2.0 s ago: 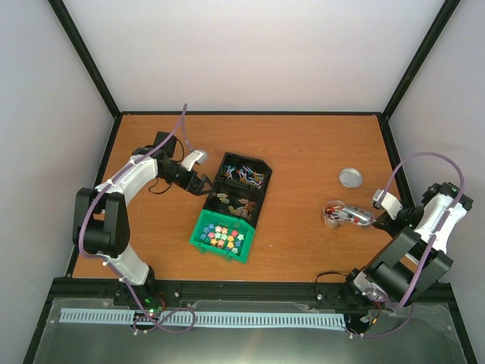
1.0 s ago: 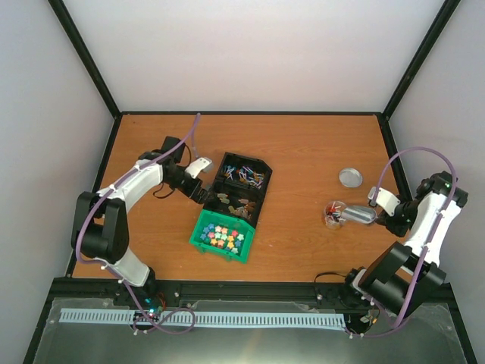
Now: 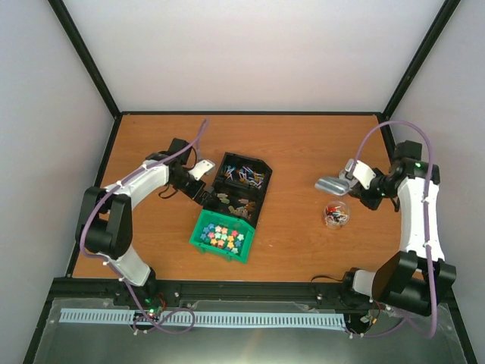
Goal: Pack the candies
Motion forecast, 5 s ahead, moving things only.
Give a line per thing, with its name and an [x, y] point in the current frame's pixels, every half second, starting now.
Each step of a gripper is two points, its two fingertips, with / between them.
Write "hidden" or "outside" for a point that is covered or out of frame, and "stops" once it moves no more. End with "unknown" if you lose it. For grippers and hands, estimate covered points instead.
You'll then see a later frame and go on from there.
metal scoop: [337, 187] [322, 178] [310, 171] [299, 165] [304, 168] stops
clear candy jar: [336, 215] [336, 215] [336, 215] [336, 215] [336, 215] [336, 215] [336, 215] [329, 215] [312, 217] [291, 220] [271, 227]
joined black and green candy bins: [232, 207] [226, 203] [220, 199] [214, 195] stops
robot's left gripper: [197, 187]/[215, 200] [186, 179]/[206, 188] [178, 174]/[198, 181] [180, 164]/[201, 172] [179, 161]/[200, 170] [179, 167]/[199, 176] [180, 168]/[200, 178] stops
robot's right gripper: [351, 194]/[352, 193] [330, 178]/[331, 177] [314, 174]/[315, 173] [305, 172]/[307, 171] [302, 180]/[309, 175] [321, 177]/[335, 166] [349, 206]/[358, 203] [343, 212]/[348, 212] [326, 217]/[330, 216] [298, 219]/[301, 217] [276, 218]/[280, 214]

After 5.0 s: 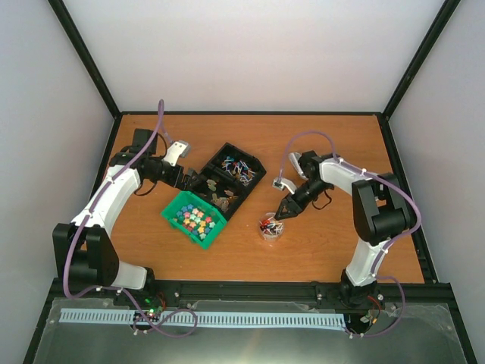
round metal lid: hidden [350, 177] [350, 177] [350, 177] [349, 173] [344, 159] [316, 164] [271, 189] [266, 191] [263, 188] [260, 186]
robot's left gripper: [180, 171]/[200, 180] [182, 159]/[202, 170] [184, 158]/[203, 167] [184, 161]/[203, 171] [184, 162]/[202, 173] [181, 164]/[199, 177] [211, 156]/[222, 183] [244, 183]/[236, 216] [258, 194]/[248, 215] [260, 204]/[258, 209] [254, 187]/[254, 190]
robot's right gripper: [276, 218]/[280, 215] [316, 185]/[326, 178] [353, 180]/[364, 176] [358, 181]/[366, 179] [357, 176]/[361, 175] [355, 167]/[356, 167] [318, 153]/[318, 153] [276, 180]/[276, 180] [261, 198]/[261, 198] [260, 205]/[260, 204] [290, 183]/[294, 171]

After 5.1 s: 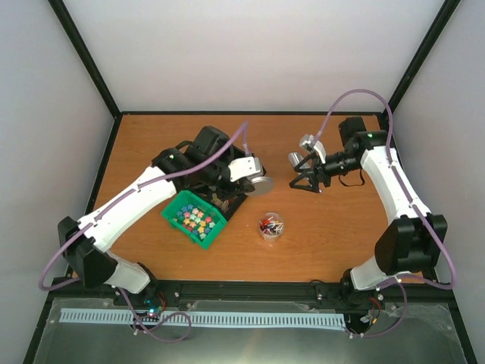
clear candy jar: [271, 227] [271, 227] [271, 227] [271, 227] [271, 227] [271, 227] [271, 227] [271, 227] [270, 226] [262, 225] [256, 222]
round metal lid: [259, 186] [264, 194] [268, 199] [269, 203] [269, 205] [268, 211] [270, 218] [283, 206] [313, 178] [316, 178] [298, 183]
robot's left gripper: [253, 187]/[253, 189] [257, 195]/[257, 197] [261, 201]/[262, 202] [263, 203]/[264, 204] [263, 203]/[263, 204] [243, 191]/[252, 210] [239, 198]/[247, 222] [253, 201]/[257, 227] [290, 211]/[287, 237] [281, 216]/[276, 236] [270, 205]/[267, 229]
robot's right gripper: [290, 185]/[295, 171] [292, 191]/[300, 167] [283, 199]/[287, 183] [281, 202]/[282, 196] [280, 201]/[281, 199] [278, 207]/[279, 207] [279, 215]/[280, 215] [294, 199]/[295, 199] [329, 177]/[330, 177] [330, 178]/[330, 178] [311, 182]/[311, 182]

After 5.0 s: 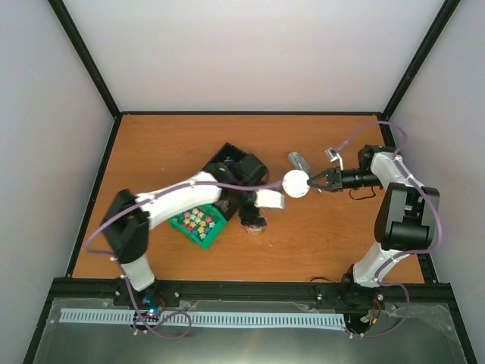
round metal lid: [296, 184] [281, 196] [265, 209] [255, 217] [255, 216] [258, 217] stops
robot's left gripper: [266, 200]/[264, 225] [227, 206]/[231, 229] [235, 209]/[238, 232] [237, 213]/[240, 233] [239, 212]/[242, 231] [240, 211]/[244, 229] [242, 210]/[246, 228] [245, 211]/[249, 228] [248, 210]/[252, 226] [243, 209]/[248, 224] [256, 203]/[259, 216]
robot's right gripper: [308, 183]/[308, 183] [273, 200]/[273, 200] [265, 211]/[266, 211] [264, 212]/[264, 212] [263, 209]/[265, 210] [263, 206]/[267, 206] [264, 201]/[272, 200] [265, 203]/[275, 197] [265, 210]/[271, 206] [264, 211]/[269, 208] [265, 207]/[270, 205]

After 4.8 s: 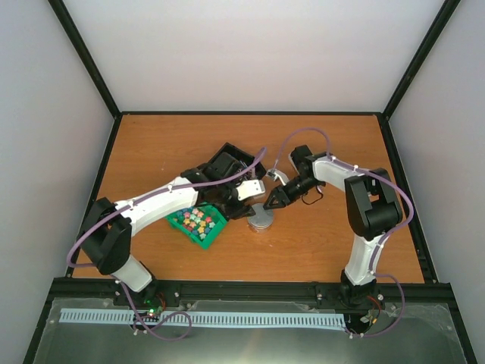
clear candy jar: [260, 220] [260, 221] [260, 221] [259, 221] [259, 221] [259, 221] [259, 221] [258, 222] [254, 224] stops
round metal lid: [260, 215] [260, 217] [260, 218] [259, 217] [259, 217] [259, 217] [259, 218] [258, 219] [253, 221] stops
robot's left gripper: [251, 201]/[255, 215] [255, 209]/[257, 220] [253, 208]/[255, 219] [243, 181]/[253, 205] [242, 177]/[253, 200] [251, 206]/[254, 220] [255, 213]/[255, 220] [247, 191]/[253, 210] [242, 191]/[249, 211] [235, 208]/[240, 228] [247, 218]/[247, 235]
robot's right gripper: [265, 208]/[270, 206] [267, 211]/[269, 210] [267, 211]/[269, 210] [271, 190]/[283, 177] [274, 168]/[288, 155] [269, 212]/[281, 195] [269, 214]/[279, 201] [265, 223]/[275, 203] [254, 240]/[263, 217] [248, 241]/[255, 217] [247, 240]/[253, 220]

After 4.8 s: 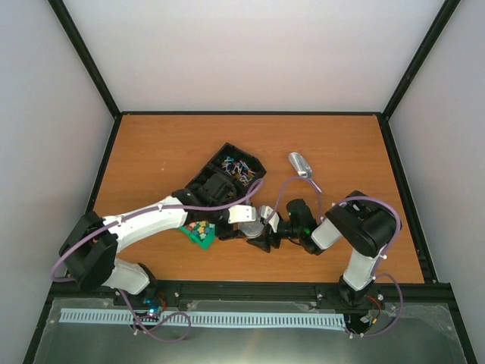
robot's left gripper: [244, 218]/[245, 237] [250, 218]/[250, 234] [251, 226]/[250, 236] [247, 228]/[247, 233] [239, 224]/[239, 230] [247, 220]/[247, 234] [250, 229]/[250, 235] [248, 229]/[248, 230] [237, 222]/[237, 224] [232, 213]/[232, 220] [246, 224]/[245, 235]

